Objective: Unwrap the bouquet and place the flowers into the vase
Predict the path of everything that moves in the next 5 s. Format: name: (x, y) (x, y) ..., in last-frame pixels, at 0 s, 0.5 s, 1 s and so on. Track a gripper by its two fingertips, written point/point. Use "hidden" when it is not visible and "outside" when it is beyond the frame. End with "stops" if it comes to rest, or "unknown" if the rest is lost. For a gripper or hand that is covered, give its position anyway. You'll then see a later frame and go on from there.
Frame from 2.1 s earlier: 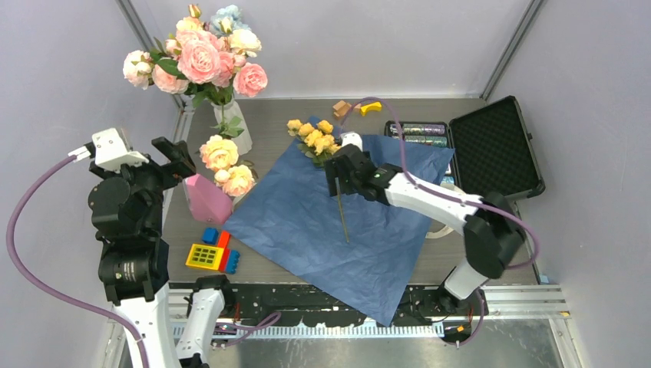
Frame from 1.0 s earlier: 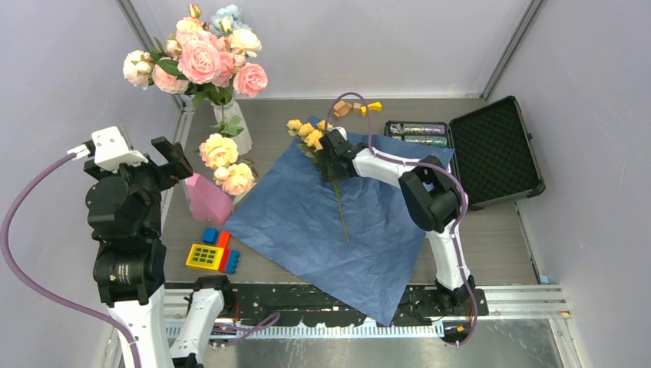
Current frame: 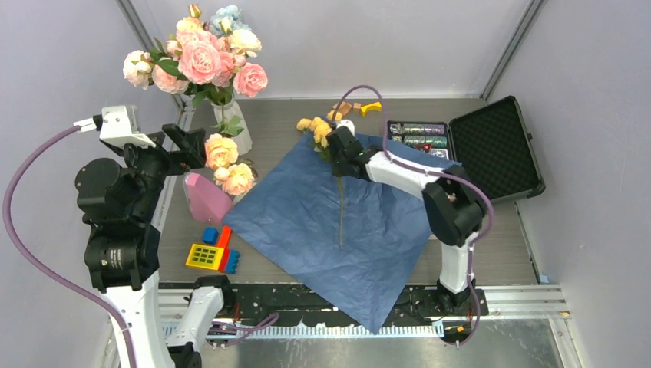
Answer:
yellow flower stem: (327, 150) (329, 79) (299, 64) (273, 63) (261, 57) (253, 49) (179, 40) (144, 29) (164, 18) (114, 21) (71, 30)
robot's left gripper: (166, 130)/(203, 126) (221, 103)/(245, 106) (298, 108)/(309, 120) (304, 104)/(313, 113) (309, 109)/(310, 109) (285, 82)/(286, 83) (215, 35)/(218, 36) (149, 32)/(152, 33) (166, 20)/(169, 21) (135, 27)/(138, 27) (118, 49)/(120, 48)
robot's right gripper: (336, 169)/(336, 169) (338, 119)/(339, 119) (308, 113)/(308, 112) (291, 130)/(292, 130) (290, 132)/(290, 132) (298, 143)/(312, 119) (327, 130)/(352, 116) (336, 128)/(362, 117) (339, 128)/(364, 119) (347, 128)/(372, 118) (348, 136)/(373, 124)

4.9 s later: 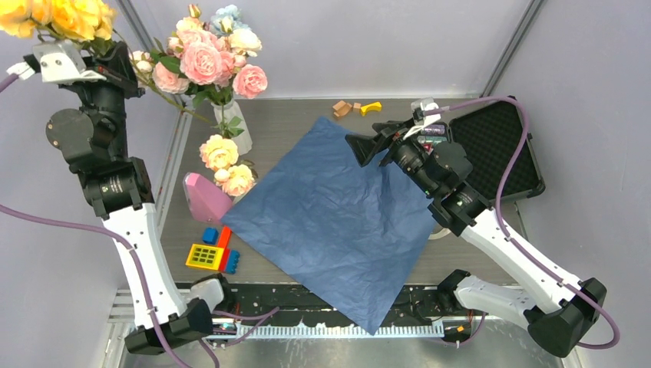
yellow flower stem: (73, 26) (65, 40) (79, 46) (103, 45) (130, 45) (127, 51) (125, 57) (130, 61) (138, 59) (146, 63) (146, 67)
robot's left gripper: (117, 41)/(120, 40) (109, 42)/(112, 42) (122, 45)/(124, 45) (145, 41)/(148, 41) (159, 48)/(161, 49) (154, 52)/(156, 53) (154, 54)/(156, 54) (159, 57)/(161, 57) (168, 59)/(170, 59) (175, 66)/(177, 66) (175, 69)/(177, 69)

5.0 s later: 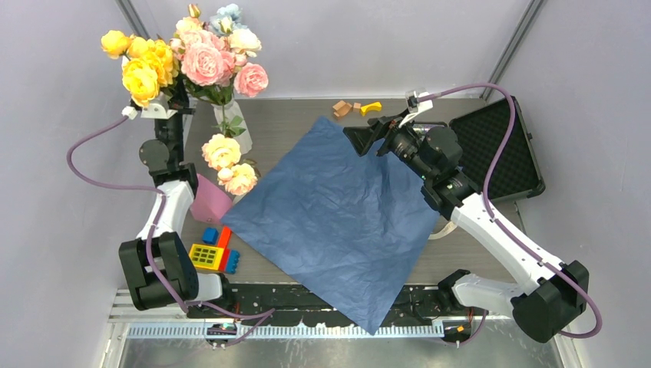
yellow flower stem: (146, 67) (140, 71) (136, 75) (140, 82) (142, 87) (143, 101) (147, 119) (150, 134) (143, 129) (135, 125) (131, 125)
robot's left gripper: (175, 68)/(177, 68) (171, 68)/(172, 68) (171, 69)/(172, 69) (172, 73)/(173, 73) (170, 82)/(184, 81) (165, 96)/(187, 93) (158, 111)/(186, 106) (162, 125)/(185, 120) (179, 120)/(185, 119) (192, 110)/(193, 110) (186, 116)/(201, 115)

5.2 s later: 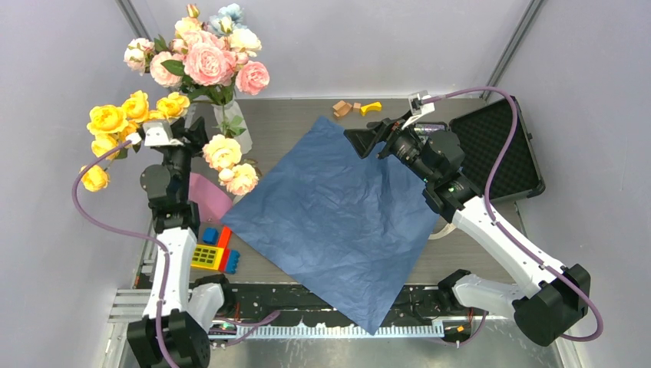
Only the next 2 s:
yellow flower stem: (130, 126) (135, 139) (133, 146) (135, 148) (136, 150)
robot's left gripper: (183, 118)/(201, 117) (190, 135)/(210, 132) (187, 152)/(212, 148) (185, 171)/(216, 168) (182, 188)/(217, 182)
robot's right gripper: (346, 131)/(368, 123) (349, 133)/(371, 125) (356, 142)/(381, 139) (394, 142)/(425, 145) (441, 149)/(476, 159)

